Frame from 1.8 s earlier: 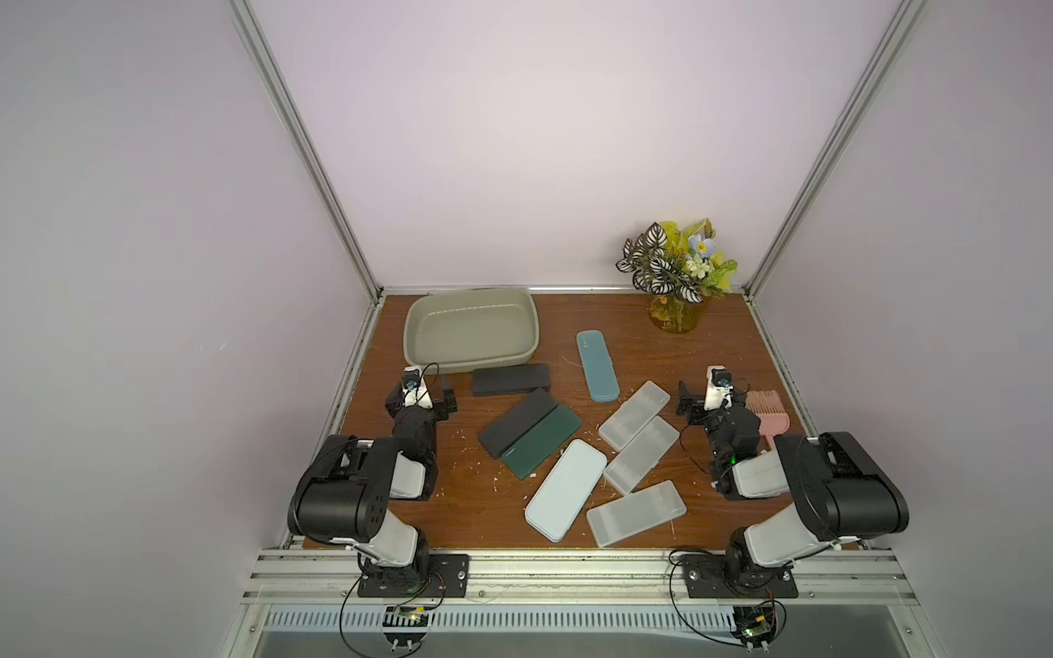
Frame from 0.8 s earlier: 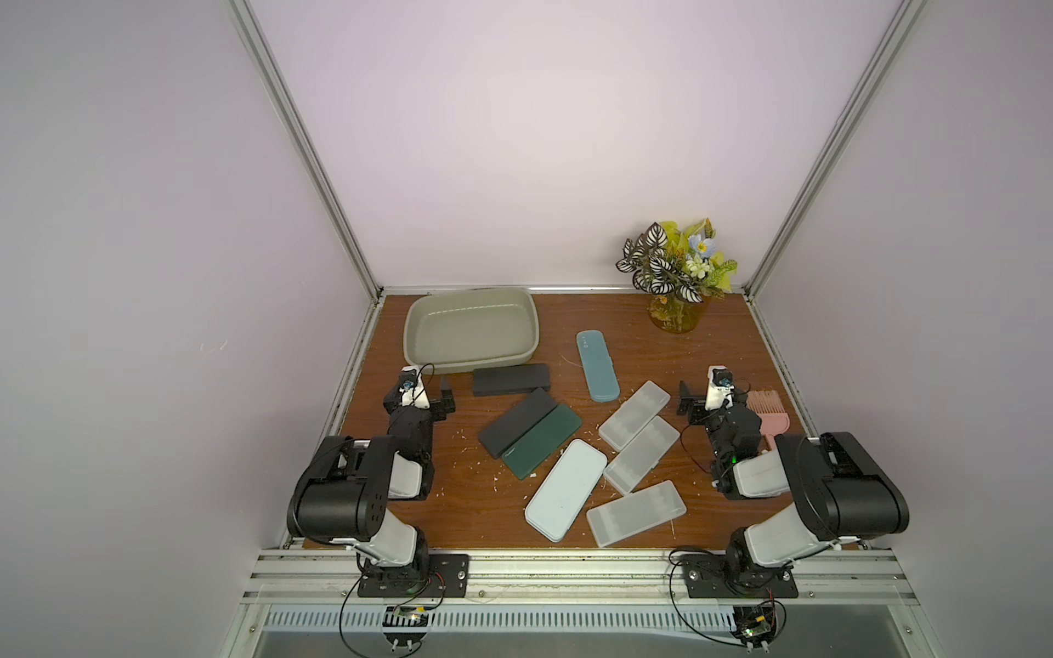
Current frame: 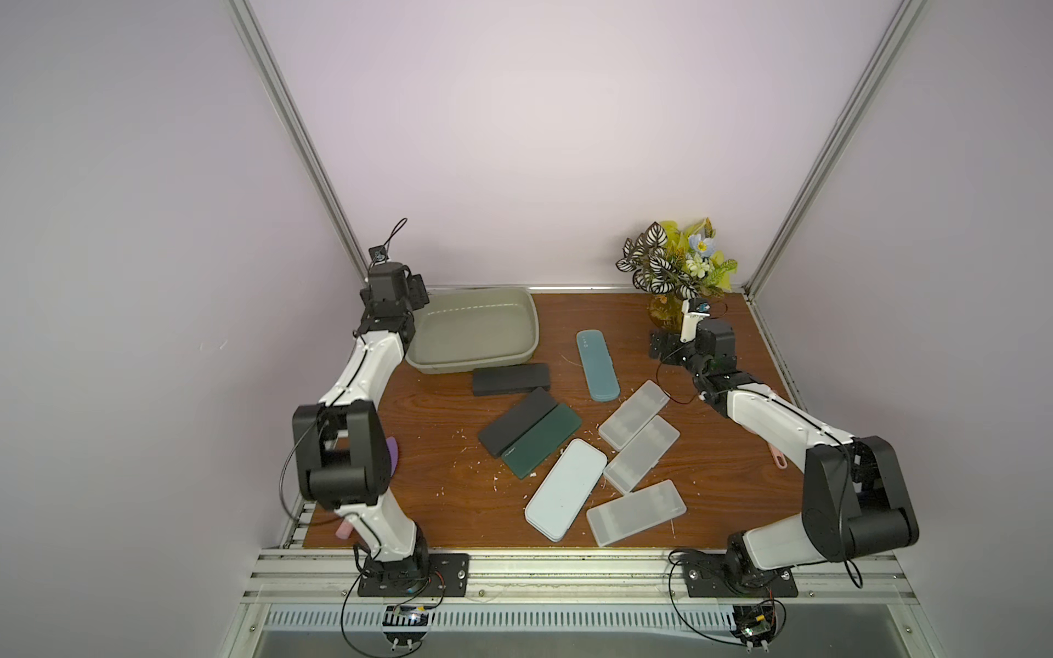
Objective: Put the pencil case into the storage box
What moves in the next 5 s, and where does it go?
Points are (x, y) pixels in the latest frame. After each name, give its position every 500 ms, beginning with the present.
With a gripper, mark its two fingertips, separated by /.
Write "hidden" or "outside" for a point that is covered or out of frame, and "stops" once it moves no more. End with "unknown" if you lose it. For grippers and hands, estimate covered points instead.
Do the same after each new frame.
grey-green storage box: (471, 329) (471, 328) (471, 329) (499, 324) (515, 325) (518, 334) (520, 344) stops
black pencil case: (517, 423) (517, 423) (517, 423) (517, 423) (517, 423) (514, 430) (509, 440) stops
black pencil case: (510, 380) (510, 380) (510, 380) (510, 380) (510, 381) (510, 390) (511, 401) stops
dark green pencil case: (541, 439) (541, 439) (541, 439) (541, 439) (541, 439) (545, 444) (551, 454) stops
robot's left gripper: (379, 290)/(413, 280) (390, 340)/(420, 329) (409, 347)/(425, 340) (438, 341)/(448, 338) (458, 346)/(468, 344) (455, 349)/(463, 348) (460, 362)/(468, 362) (439, 350)/(465, 349) (420, 334)/(451, 329) (423, 382)/(453, 375) (424, 389)/(454, 382)
robot's right gripper: (650, 332)/(684, 335) (626, 364)/(659, 367) (626, 368)/(658, 371) (626, 369)/(657, 372) (628, 370)/(659, 372) (630, 373)/(662, 375) (632, 377)/(663, 379) (637, 386)/(669, 397) (635, 409)/(669, 430) (633, 441)/(669, 462) (637, 455)/(674, 477)

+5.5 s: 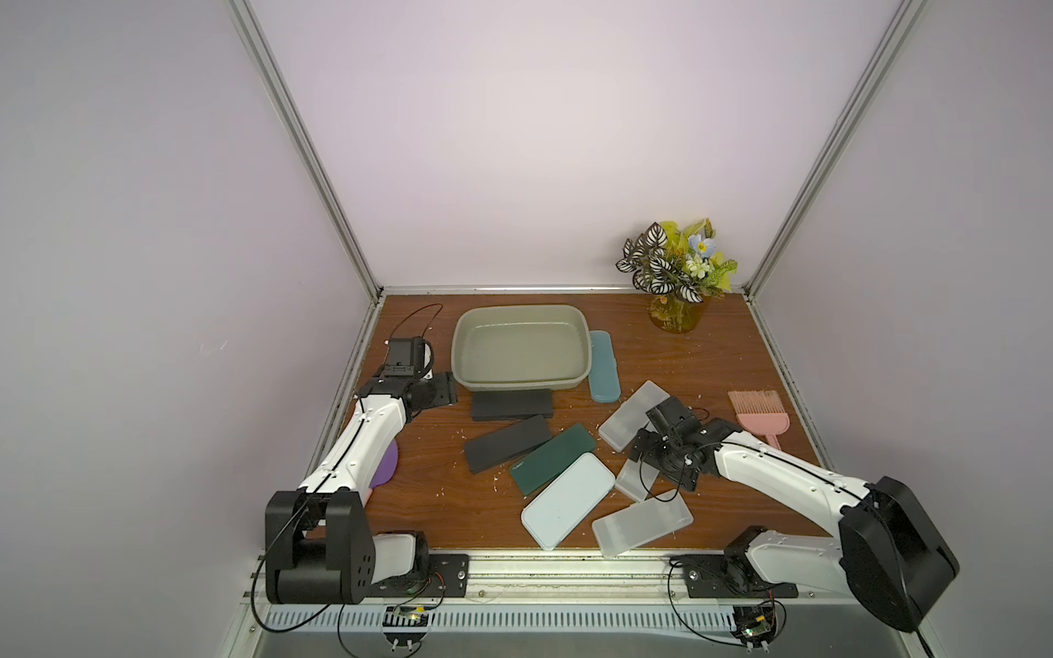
translucent pencil case: (648, 457) (648, 457) (651, 459) (633, 434) (601, 390) (568, 346) stops
robot's left gripper: (425, 395)/(454, 388) (425, 397)/(454, 390) (425, 397)/(454, 390) (426, 400)/(455, 393) (423, 400)/(453, 393) (418, 399)/(448, 391) (417, 401)/(447, 393) (417, 401)/(448, 393) (464, 403)/(493, 403) (491, 433)/(524, 437) (486, 430)/(519, 438)
robot's right gripper: (633, 453)/(670, 474) (631, 451)/(667, 471) (635, 449)/(663, 465) (640, 422)/(668, 437) (590, 351)/(619, 353) (545, 321)/(571, 320) (547, 350)/(572, 349) (542, 347)/(576, 345) (562, 312)/(603, 311) (631, 393)/(671, 396) (627, 403)/(667, 407)

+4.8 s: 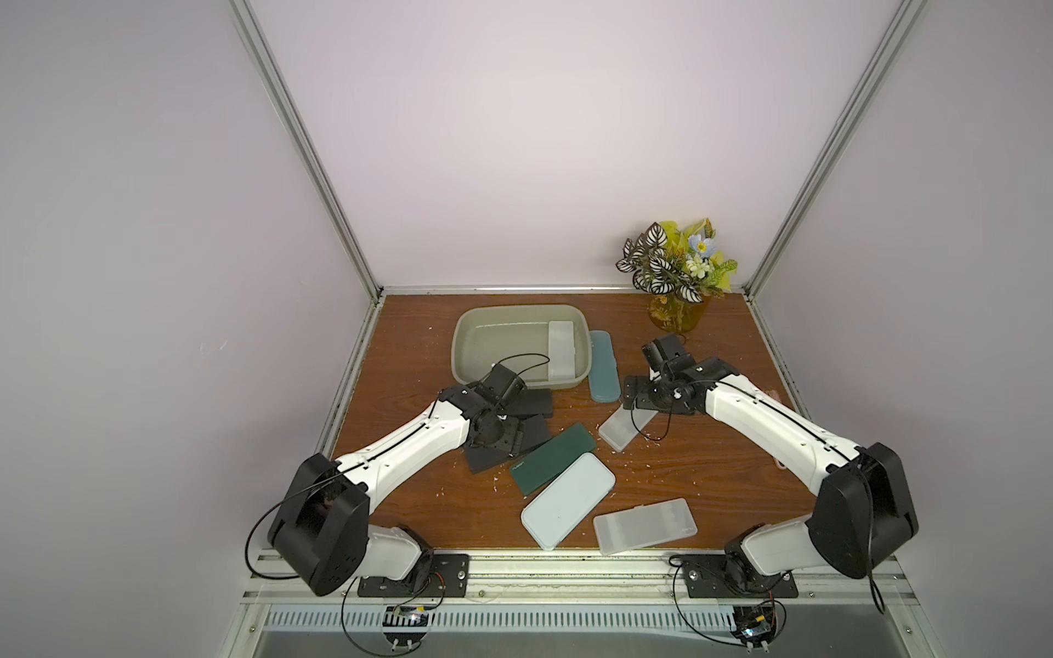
black pencil case: (507, 444) (507, 444) (507, 444) (508, 446) (510, 447) (512, 437) (513, 424) (513, 413) (505, 342) (499, 336) (495, 331)
robot's left gripper: (483, 436)/(517, 442) (490, 429)/(523, 442) (492, 434)/(521, 455) (492, 436)/(518, 458) (497, 440)/(523, 461) (500, 444)/(522, 462) (506, 421)/(529, 438) (508, 412)/(532, 427) (494, 341)/(522, 351) (477, 336)/(503, 341) (483, 324)/(507, 329)
robot's right gripper: (627, 396)/(667, 400) (626, 406)/(665, 410) (622, 405)/(661, 409) (622, 408)/(660, 412) (620, 408)/(658, 412) (621, 409)/(659, 413) (620, 409)/(659, 413) (620, 411)/(659, 415) stops

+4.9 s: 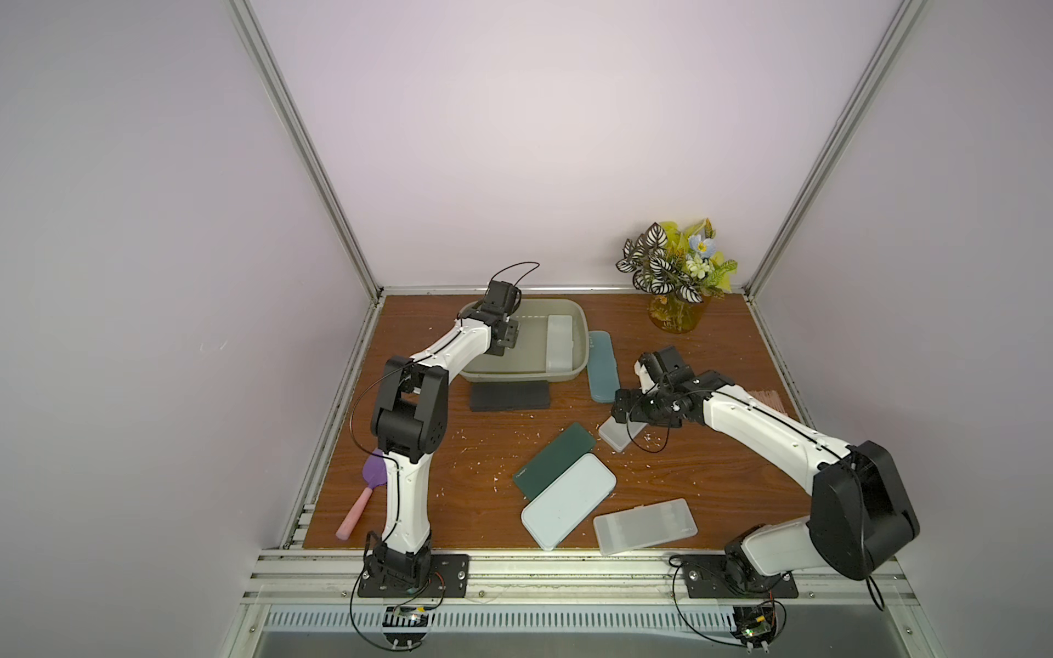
translucent pencil case: (633, 415) (633, 415) (633, 415) (633, 415) (633, 415) (633, 415) (633, 415) (635, 416) (641, 413) (640, 390) (554, 303)
robot's left gripper: (482, 327)/(507, 332) (477, 333)/(502, 339) (469, 337)/(495, 341) (488, 331)/(517, 335) (459, 359)/(492, 359) (447, 368)/(481, 366) (445, 371)/(479, 369) (443, 370)/(478, 369) (445, 373)/(479, 372) (445, 374)/(479, 373) (418, 370)/(454, 362)
robot's right gripper: (613, 410)/(650, 414) (615, 416)/(651, 419) (615, 416)/(651, 420) (616, 415)/(653, 420) (621, 402)/(656, 421) (606, 399)/(640, 419) (614, 413)/(648, 433) (618, 412)/(652, 433) (624, 417)/(649, 431) (622, 390)/(651, 398) (537, 305)/(564, 308)

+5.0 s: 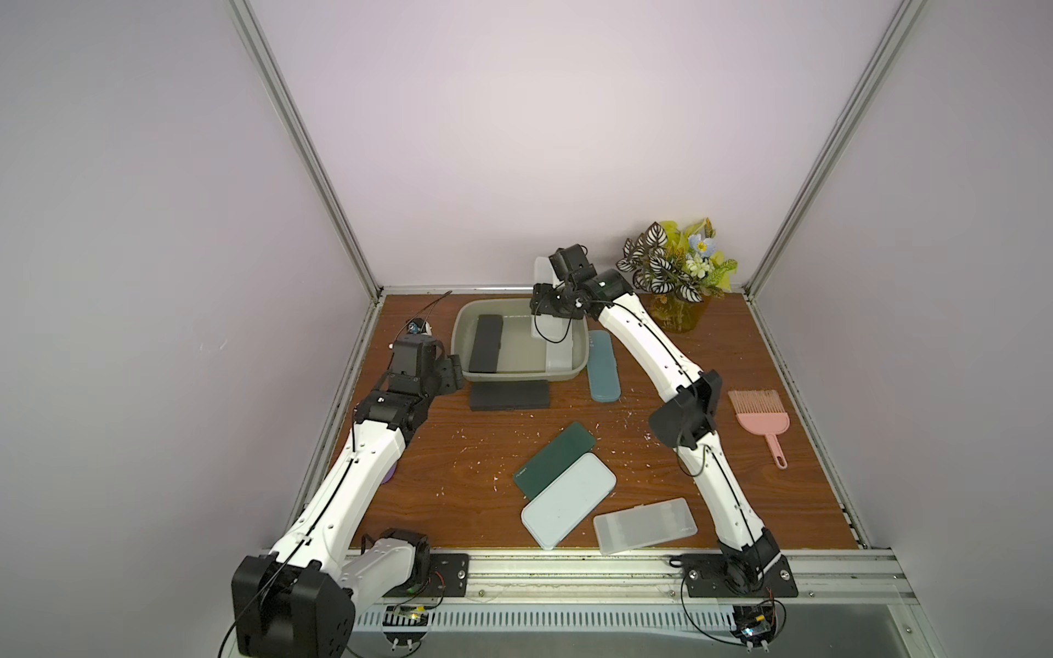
translucent pencil case: (548, 298) (536, 319) (526, 329) (529, 338) stops
robot's left gripper: (418, 370)/(454, 362) (418, 371)/(453, 363) (420, 377)/(455, 370) (420, 378)/(455, 371) (420, 380)/(456, 372) (420, 380)/(456, 372) (433, 382)/(467, 379) (455, 392)/(478, 387) (463, 393)/(488, 387) (470, 407)/(494, 401) (474, 414)/(501, 409)
robot's right gripper: (534, 303)/(560, 306) (523, 323)/(547, 327) (511, 330)/(533, 336) (519, 338)/(542, 344) (521, 339)/(544, 345) (520, 341)/(547, 347) (523, 316)/(552, 322) (566, 292)/(602, 297) (602, 330)/(639, 334) (614, 339)/(651, 343) (619, 347)/(655, 351)

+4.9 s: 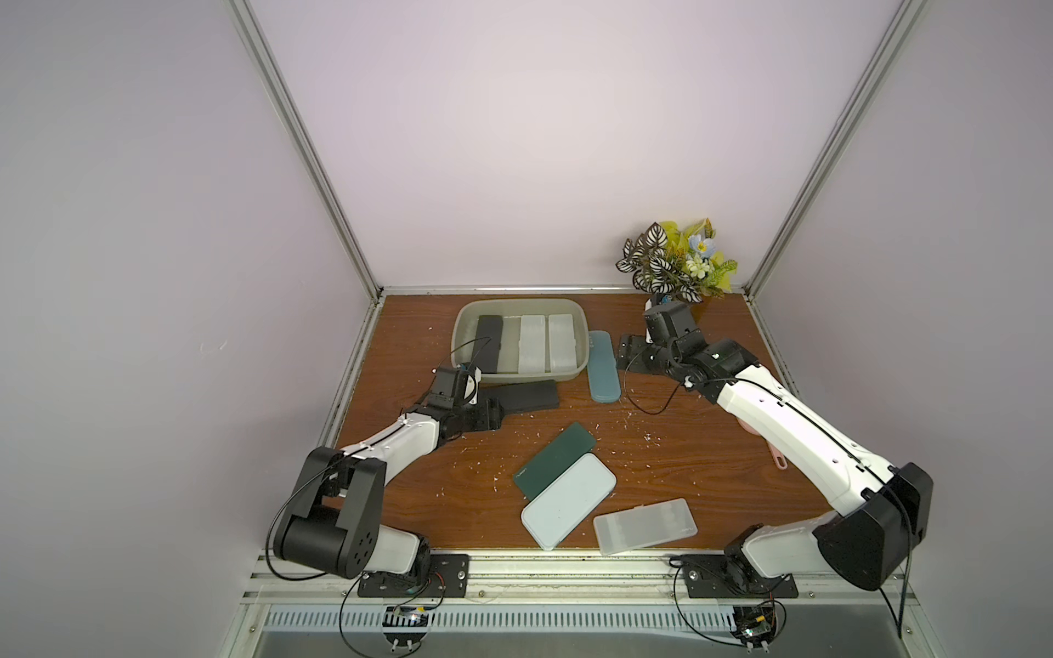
black pencil case: (520, 398) (520, 398) (525, 402) (526, 403) (526, 403) (526, 403) (527, 404) (530, 414) (532, 419) (527, 386) (521, 325)
robot's left gripper: (477, 415)/(503, 412) (472, 402)/(500, 397) (488, 421)/(514, 417) (488, 396)/(518, 398) (503, 395)/(530, 410) (510, 392)/(536, 412) (511, 394)/(536, 415) (521, 410)/(541, 429) (523, 415)/(539, 430) (523, 392)/(544, 407) (508, 312)/(534, 318)

